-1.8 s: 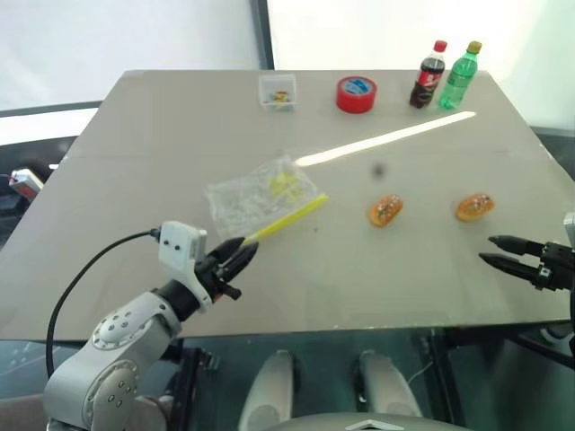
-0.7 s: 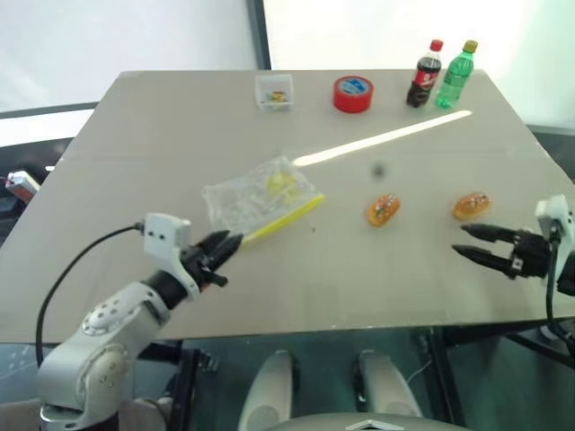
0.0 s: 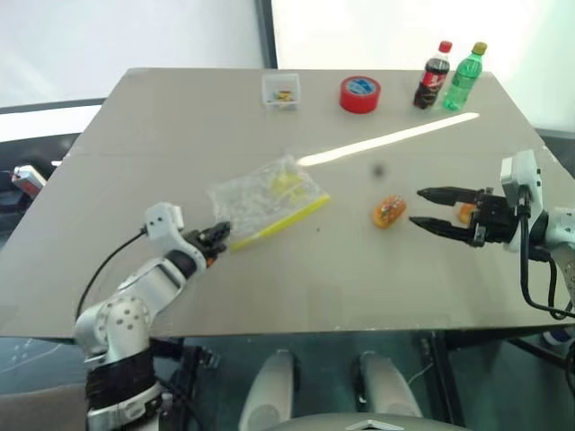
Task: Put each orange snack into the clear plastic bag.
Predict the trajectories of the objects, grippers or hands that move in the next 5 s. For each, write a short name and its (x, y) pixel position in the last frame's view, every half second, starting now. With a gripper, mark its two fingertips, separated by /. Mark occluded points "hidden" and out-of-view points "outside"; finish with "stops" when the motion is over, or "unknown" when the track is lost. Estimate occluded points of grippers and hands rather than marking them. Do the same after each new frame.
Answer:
clear plastic bag with yellow zipper: (269, 200) (292, 190) (306, 190) (292, 198) (284, 196) (294, 178) (300, 167) (299, 168) (300, 168) (302, 166) (307, 166)
left gripper: (226, 223)/(231, 225) (251, 209)/(255, 213) (272, 207)/(277, 208) (272, 216)/(277, 218) (260, 212)/(264, 213) (277, 188)/(287, 194) (284, 177)/(298, 185) (280, 181)/(296, 191) (282, 184)/(297, 194) (284, 184)/(293, 190) (287, 184)/(291, 188)
right gripper: (417, 191)/(408, 217) (411, 194)/(402, 221) (357, 201)/(350, 224) (332, 181)/(332, 206) (319, 188)/(323, 194) (324, 170)/(326, 176) (326, 161)/(327, 166) (325, 162)/(326, 167) (327, 162)/(328, 167) (335, 163)/(335, 168) (345, 169)/(342, 174)

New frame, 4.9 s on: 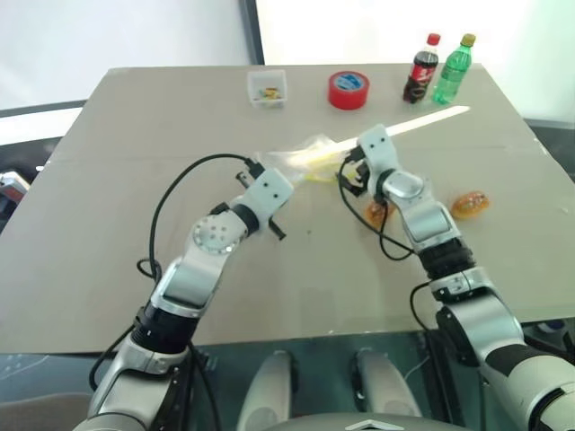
clear plastic bag with yellow zipper: (305, 165) (312, 167) (314, 167) (309, 163) (305, 160) (309, 163) (317, 162) (316, 167) (319, 165) (323, 166) (324, 167)
left gripper: (286, 184)/(290, 188) (290, 185)/(295, 188) (294, 184)/(298, 188) (297, 187)/(301, 191) (296, 193)/(301, 197) (297, 193)/(302, 196) (302, 189)/(307, 193) stops
right gripper: (343, 169)/(340, 174) (352, 169)/(349, 174) (352, 171)/(350, 175) (339, 171)/(338, 175) (333, 165)/(333, 170) (335, 161)/(335, 166) (327, 155)/(328, 167) (323, 149)/(325, 179) (346, 152)/(338, 191) (390, 174)/(365, 206) (401, 205)/(369, 222)

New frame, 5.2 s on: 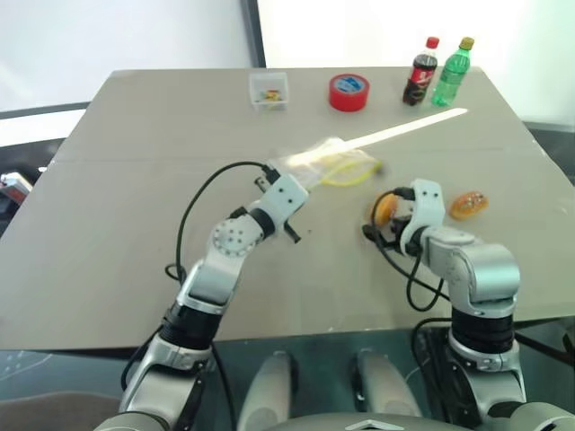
clear plastic bag with yellow zipper: (324, 167) (324, 167) (324, 167) (327, 168) (330, 174) (335, 168) (339, 170) (344, 177) stops
orange bread snack: (385, 210) (387, 206) (386, 185) (368, 179) (355, 179) (349, 164) (346, 174) (348, 179) stops
orange bread snack: (470, 205) (470, 205) (470, 205) (470, 205) (470, 205) (472, 206) (472, 206) hidden (473, 207) (477, 207) (484, 203)
left gripper: (304, 188)/(308, 191) (304, 188)/(308, 191) (304, 188)/(308, 191) (311, 188)/(315, 192) (318, 198)/(322, 201) (324, 198)/(328, 202) stops
right gripper: (395, 217)/(363, 229) (398, 206)/(368, 209) (397, 187)/(378, 196) (381, 181)/(366, 190) (366, 176)/(355, 188) (361, 161)/(350, 174) (361, 161)/(346, 188) (409, 179)/(390, 206) (471, 188)/(441, 207) (498, 197)/(464, 205) (497, 200)/(464, 203)

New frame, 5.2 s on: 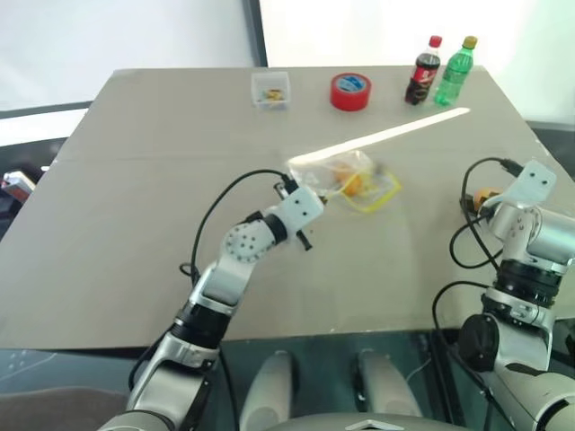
clear plastic bag with yellow zipper: (345, 181) (344, 181) (345, 180) (346, 179) (344, 178) (336, 180) (331, 182) stops
orange bread snack: (349, 180) (347, 179) (347, 178) (347, 178) (341, 177) (330, 180) (324, 184) (323, 184) stops
orange bread snack: (487, 201) (466, 179) (420, 178) (376, 186) (365, 175) (353, 174) (349, 178) (351, 179) (347, 184) (352, 186) (352, 185)
left gripper: (323, 197)/(327, 200) (323, 197)/(327, 200) (326, 197)/(330, 201) (334, 201)/(338, 204) (343, 203)/(346, 207) (345, 203)/(348, 207) (342, 202)/(345, 206) (336, 201)/(340, 205) (333, 202)/(336, 206) (328, 195)/(332, 198) (329, 195)/(333, 198)
right gripper: (497, 201)/(464, 202) (477, 183)/(453, 191) (432, 181)/(412, 189) (390, 186)/(374, 192) (379, 173)/(371, 184) (366, 170)/(359, 184) (361, 172)/(352, 189) (362, 172)/(348, 193) (354, 163)/(338, 198) (378, 169)/(364, 202) (375, 168)/(364, 193)

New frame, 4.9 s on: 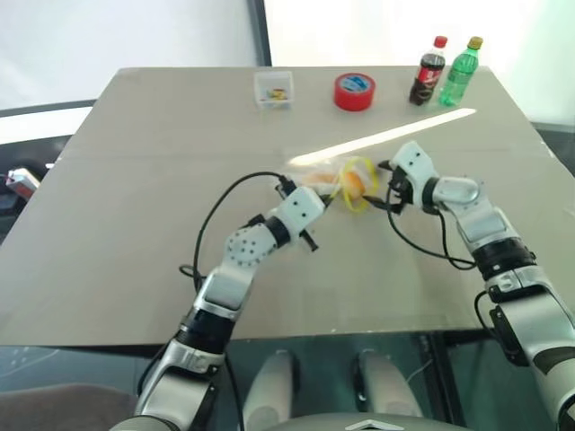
clear plastic bag with yellow zipper: (332, 184) (330, 183) (368, 157) (375, 175) (377, 176) (377, 177) (379, 180) (380, 181) (368, 178) (364, 180) (366, 184)
orange bread snack: (319, 183) (317, 183) (361, 168) (359, 182) (359, 184) (358, 185) (358, 186) (358, 187) (356, 185) stops
orange bread snack: (353, 185) (349, 185) (389, 159) (388, 180) (385, 180) (384, 182) (385, 184) (387, 185) (384, 181) (384, 182) (387, 187)
left gripper: (330, 195)/(333, 198) (329, 194)/(332, 198) (325, 145)/(329, 148) (331, 169)/(335, 172) (334, 167)/(338, 171) (336, 165)/(339, 168) (337, 164)/(341, 168) (339, 164)/(342, 167) (326, 161)/(329, 164) (320, 167)/(324, 173) (319, 178)/(324, 189)
right gripper: (377, 164)/(362, 197) (370, 178)/(367, 183) (418, 145)/(416, 150) (438, 120)/(428, 150) (378, 118)/(374, 154) (360, 141)/(360, 175) (351, 156)/(352, 168) (351, 158)/(352, 164) (387, 159)/(387, 164) (410, 167)/(409, 177) (422, 180)/(417, 197)

